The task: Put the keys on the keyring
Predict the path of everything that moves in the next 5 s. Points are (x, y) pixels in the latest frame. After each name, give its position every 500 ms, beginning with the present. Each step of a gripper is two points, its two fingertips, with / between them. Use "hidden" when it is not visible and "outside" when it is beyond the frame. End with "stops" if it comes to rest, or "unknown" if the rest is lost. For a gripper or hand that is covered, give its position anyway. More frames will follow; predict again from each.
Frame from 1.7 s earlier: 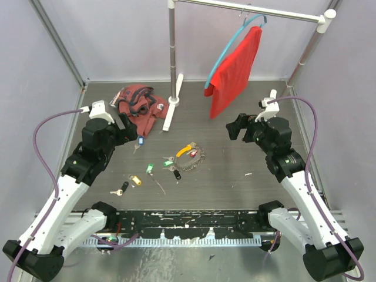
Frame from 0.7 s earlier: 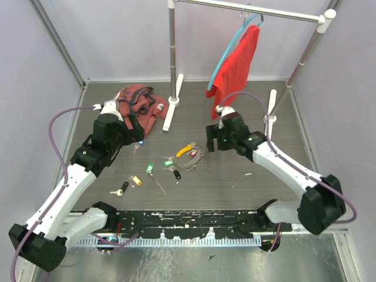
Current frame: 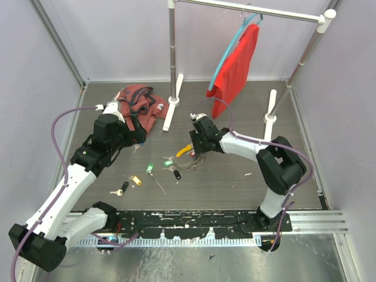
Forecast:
large keyring with yellow grip and keys: (187, 159) (202, 161) (211, 162) (214, 163) (214, 163) (214, 163) (214, 163) (213, 163) (212, 162) (212, 152) (203, 140)
robot's left gripper: (126, 135)/(145, 131) (130, 137)/(148, 134) (143, 140)/(159, 139) (144, 140)/(160, 138) (143, 139)/(160, 138) (142, 139)/(159, 137) (142, 139)/(159, 138) (141, 139)/(158, 137) (142, 139)/(158, 137) (156, 138)/(172, 140) (176, 135)/(187, 141)
robot's right gripper: (196, 150)/(204, 148) (205, 148)/(206, 148) (222, 151)/(229, 150) (205, 158)/(212, 154) (198, 169)/(204, 164) (197, 164)/(202, 162) (199, 165)/(203, 164) (199, 166)/(202, 165) (200, 162)/(200, 162) (203, 143)/(203, 143) (204, 128)/(204, 128)

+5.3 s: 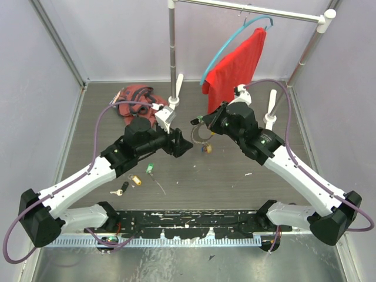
large keyring with yellow grip and keys: (202, 132) (199, 129) (200, 131) (196, 134) (176, 151) hidden (178, 143) (174, 135) (179, 138) (188, 146) (188, 140)
robot's left gripper: (182, 135)/(193, 144) (188, 133)/(197, 141) (194, 132)/(195, 133) (190, 131)/(190, 131) (168, 148)/(168, 148) (167, 146)/(167, 146) (168, 138)/(168, 138) (168, 130)/(168, 130) (167, 128)/(167, 128) (178, 141)/(178, 141) (181, 144)/(181, 144)
robot's right gripper: (205, 119)/(205, 119) (202, 117)/(202, 117) (201, 117)/(201, 117) (209, 110)/(217, 114) (229, 108)/(245, 110) (210, 136)/(223, 125) (214, 129)/(226, 121) (227, 119)/(242, 115) (212, 128)/(222, 120) (203, 139)/(209, 127) (203, 133)/(210, 121)

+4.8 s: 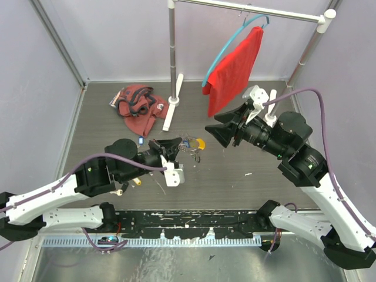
large keyring with yellow grip and keys: (192, 146) (182, 125) (176, 124) (175, 124) (188, 129) (193, 135) (196, 127) (199, 120) (200, 119) stops
robot's left gripper: (182, 141)/(182, 141) (175, 123)/(175, 123) (171, 121)/(171, 121) (177, 129)/(177, 129) (182, 129)/(182, 129) (184, 133)/(184, 133) (188, 129)/(188, 129) (190, 117)/(190, 117) stops
robot's right gripper: (206, 127)/(214, 117) (211, 121)/(222, 111) (221, 116)/(233, 108) (218, 118)/(230, 110) (214, 121)/(225, 112) (216, 122)/(225, 113) (213, 119)/(218, 112) (210, 115)/(213, 111) (202, 115)/(205, 112) stops

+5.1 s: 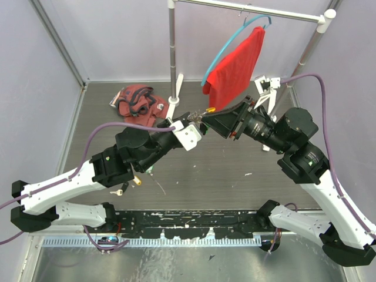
large keyring with yellow grip and keys: (201, 117) (201, 116) (201, 115) (202, 115) (204, 117) (207, 126) (209, 139) (209, 147) (206, 147) (197, 147) (199, 146)
robot's left gripper: (191, 115)/(191, 115) (191, 114)/(191, 114) (191, 114)/(191, 114) (193, 114)/(193, 114) (194, 114)/(194, 114) (189, 114)/(199, 129) (172, 127)/(190, 143) (163, 138)/(182, 143) (155, 118)/(173, 128) (168, 112)/(177, 131) (180, 122)/(182, 132)
robot's right gripper: (202, 118)/(205, 115) (201, 119)/(204, 117) (199, 121)/(202, 119) (200, 121)/(202, 119) (202, 119)/(202, 118) (208, 120)/(208, 120) (213, 129)/(213, 129) (213, 133)/(213, 133) (206, 134)/(206, 134) (197, 132)/(197, 132) (196, 131)/(196, 131)

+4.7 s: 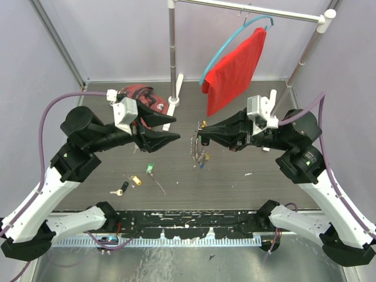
large keyring with yellow grip and keys: (199, 145) (198, 147) (193, 149) (198, 147) (193, 143) (193, 146) (191, 147) (188, 147) (185, 148) (184, 145) (185, 141)
robot's left gripper: (177, 120)/(180, 135) (180, 122)/(181, 134) (191, 126)/(191, 134) (196, 128)/(195, 136) (196, 131)/(196, 131) (194, 132)/(194, 132) (187, 132)/(187, 132) (186, 138)/(186, 138) (186, 132)/(186, 132) (186, 122)/(186, 122) (186, 119)/(186, 119)
robot's right gripper: (198, 130)/(198, 130) (197, 132)/(197, 132) (197, 132)/(197, 132) (197, 131)/(197, 131) (197, 131)/(197, 131) (195, 136)/(195, 130) (203, 140)/(205, 128) (201, 136)/(202, 126) (197, 131)/(199, 122) (192, 128)/(194, 119) (189, 125)/(190, 119)

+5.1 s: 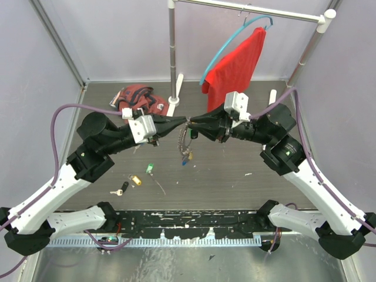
large keyring with yellow grip and keys: (187, 141) (187, 136) (196, 140) (191, 152) (196, 153) (202, 148) (199, 156) (198, 155) (197, 155) (195, 162) (194, 163)
robot's left gripper: (186, 119)/(186, 119) (186, 116)/(188, 122) (181, 123)/(184, 136) (188, 128)/(189, 141) (188, 136)/(189, 147) (187, 138)/(187, 149) (182, 141)/(182, 151) (177, 142)/(178, 156) (158, 134)/(170, 146) (139, 158)/(152, 156) (138, 173)/(146, 169)
robot's right gripper: (189, 125)/(190, 120) (188, 122)/(188, 122) (195, 126)/(195, 126) (194, 135)/(194, 135) (198, 144)/(198, 144) (204, 134)/(204, 134) (200, 146)/(200, 146) (198, 151)/(198, 151) (198, 149)/(198, 149) (196, 152)/(196, 152) (195, 153)/(195, 153)

